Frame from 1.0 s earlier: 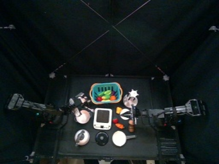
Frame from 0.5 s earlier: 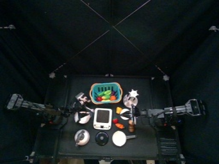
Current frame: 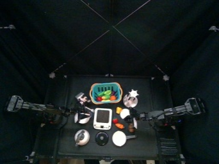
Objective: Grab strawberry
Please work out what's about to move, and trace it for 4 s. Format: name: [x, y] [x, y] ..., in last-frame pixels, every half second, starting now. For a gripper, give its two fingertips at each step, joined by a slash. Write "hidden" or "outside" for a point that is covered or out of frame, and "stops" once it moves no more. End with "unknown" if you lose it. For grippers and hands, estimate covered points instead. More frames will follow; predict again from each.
right gripper: [123, 120]/[124, 118] [117, 124]/[119, 114] [114, 124]/[115, 113] [114, 123]/[115, 112] [114, 119]/[114, 109] [114, 122]/[115, 112] [115, 124]/[115, 114] [115, 125]/[114, 116] [115, 125]/[114, 117]

